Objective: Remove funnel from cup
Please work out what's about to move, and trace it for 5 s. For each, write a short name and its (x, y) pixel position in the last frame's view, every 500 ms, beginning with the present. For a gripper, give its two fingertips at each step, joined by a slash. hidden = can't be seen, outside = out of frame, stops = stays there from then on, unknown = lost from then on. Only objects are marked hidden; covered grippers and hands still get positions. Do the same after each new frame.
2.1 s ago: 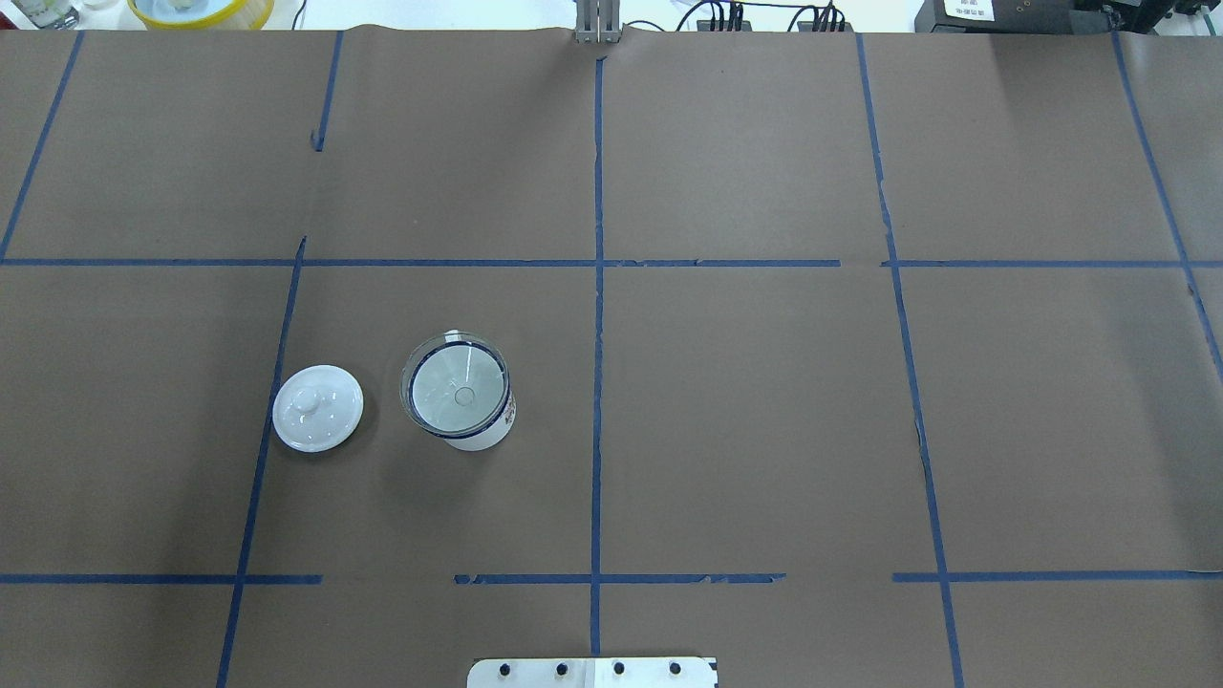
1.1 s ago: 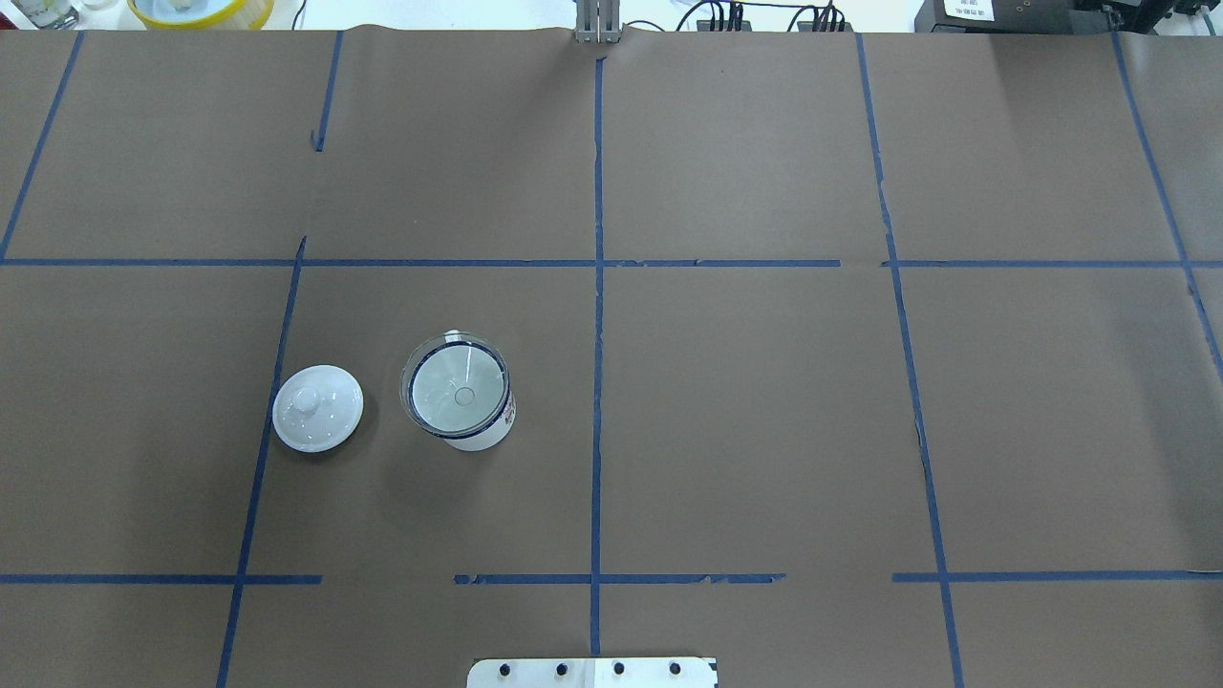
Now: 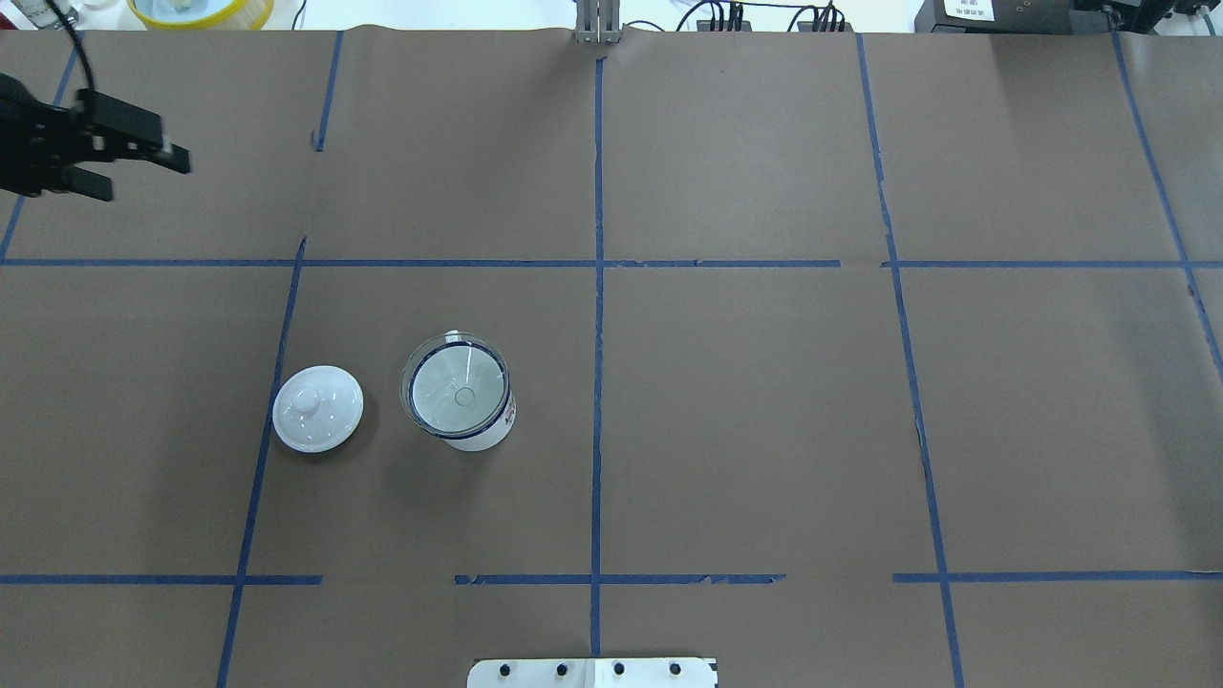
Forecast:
clear glass funnel: (457, 386) (457, 386) (457, 386) (457, 386) (456, 385) (451, 384) (433, 376) (393, 266) (369, 131) (367, 78) (357, 98)
robot's left gripper: (117, 190)/(190, 166) (369, 269)/(449, 236) (445, 338)/(521, 312) (468, 366)/(524, 348) (477, 368)/(526, 353) (497, 365)/(501, 364) (486, 363)/(490, 362) (439, 227)/(442, 226) (401, 66)/(403, 63) (373, 26)/(373, 23) (357, 64)/(358, 61)

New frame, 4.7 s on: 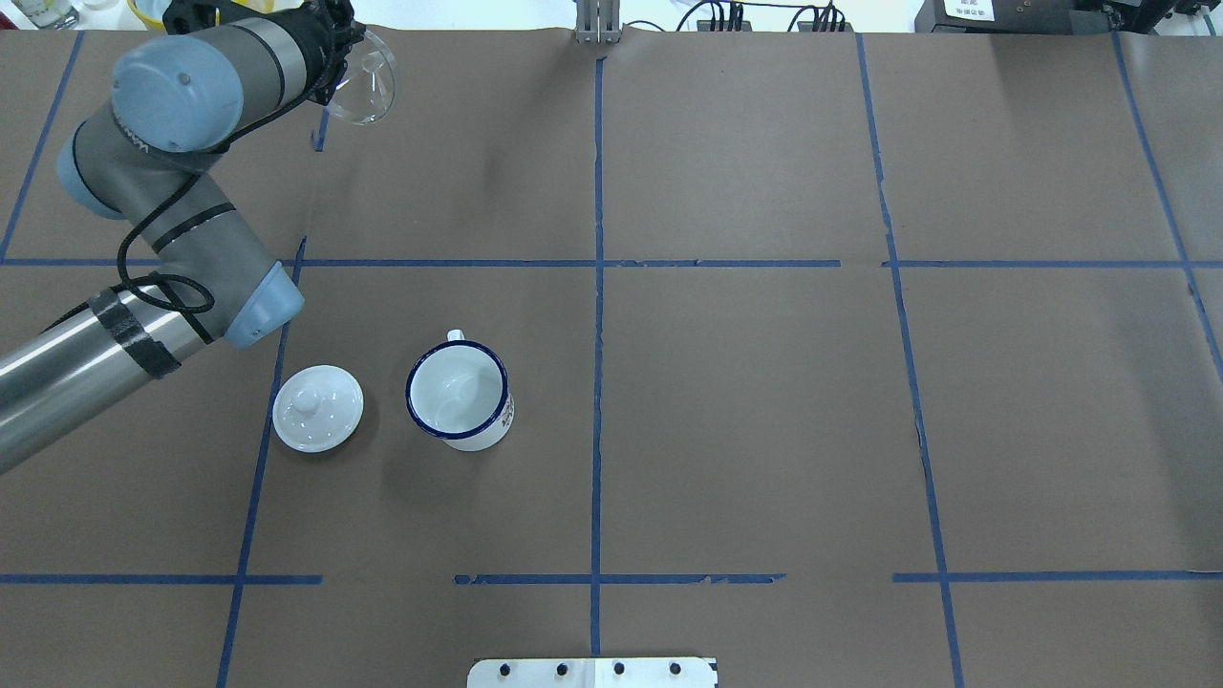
clear glass funnel: (355, 78) (358, 117) (360, 143) stops
robot's left gripper: (357, 35)/(357, 32) (360, 93)/(361, 90) (360, 109)/(363, 99) (355, 125)/(375, 80) (330, 130)/(379, 82) (241, 182)/(320, 157) (186, 319)/(272, 313) (236, 398)/(312, 394) (263, 419)/(336, 413) (287, 413)/(352, 407) (285, 414)/(344, 409)

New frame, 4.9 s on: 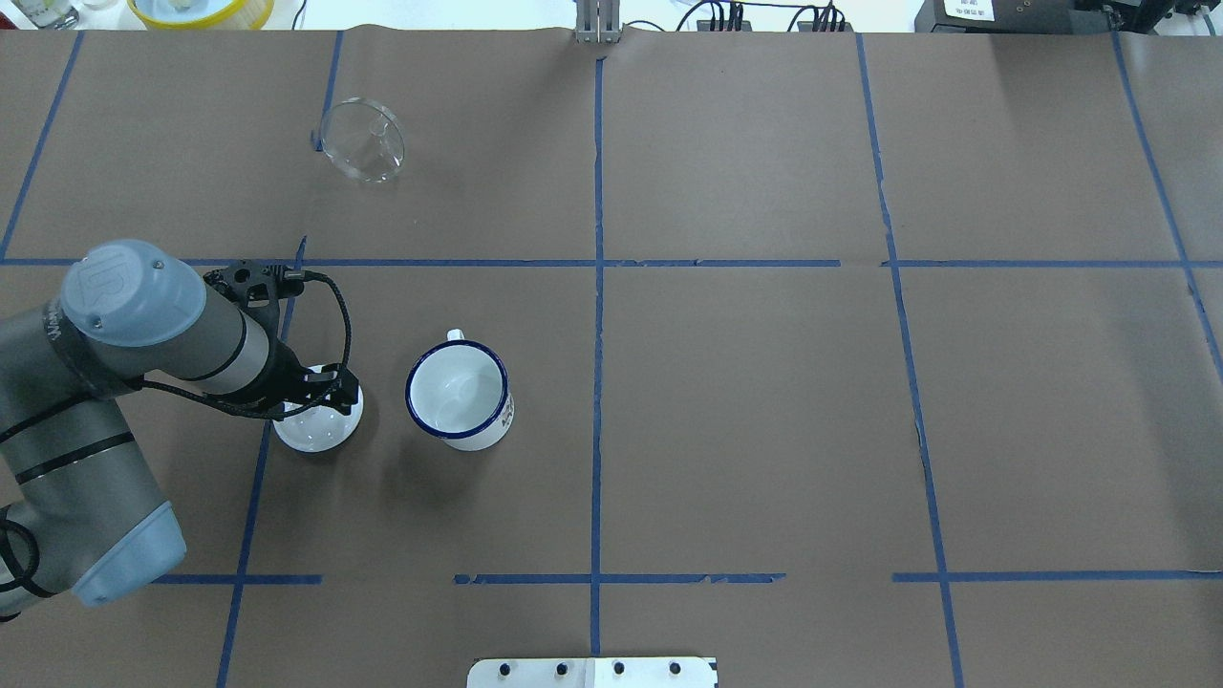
white round lid: (317, 409) (317, 409) (317, 409) (317, 409) (317, 409) (317, 409) (317, 409) (317, 409) (315, 403) (301, 371) (299, 319)
robot's left gripper: (284, 413)/(346, 408) (286, 414)/(339, 410) (281, 404)/(333, 400) (277, 397)/(329, 392) (281, 396)/(333, 391) (281, 397)/(333, 392) (280, 398)/(330, 393) (290, 397)/(325, 394) (294, 396)/(322, 393) (259, 355)/(289, 352) (262, 300)/(297, 295)

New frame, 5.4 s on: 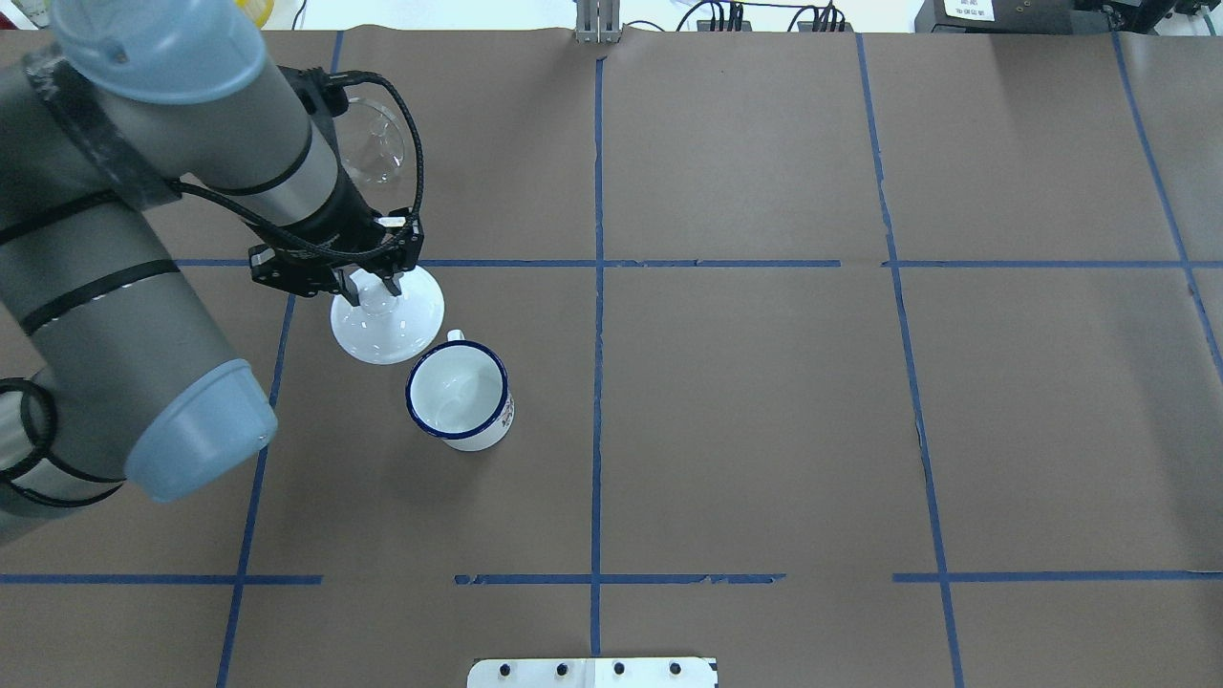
white round lid: (386, 312) (411, 340) (436, 368) (449, 383) stops
robot's left gripper: (360, 298)/(393, 289) (420, 341)/(451, 331) (428, 365)/(459, 356) (426, 369)/(456, 361) (426, 370)/(456, 361) (427, 371)/(457, 362) (431, 369)/(461, 361) (430, 368)/(463, 358) (384, 349)/(466, 328) (195, 232)/(286, 229) outside

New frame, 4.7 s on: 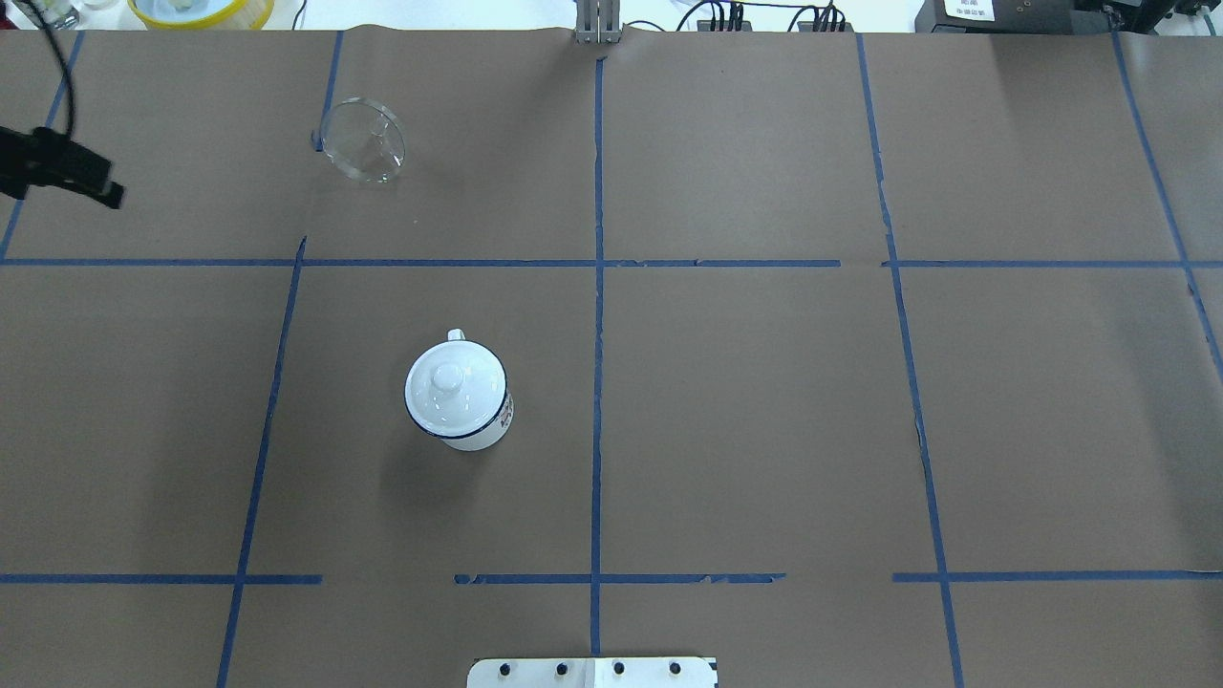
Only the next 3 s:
robot's left gripper: (16, 189)/(104, 199) outside outside outside outside outside outside

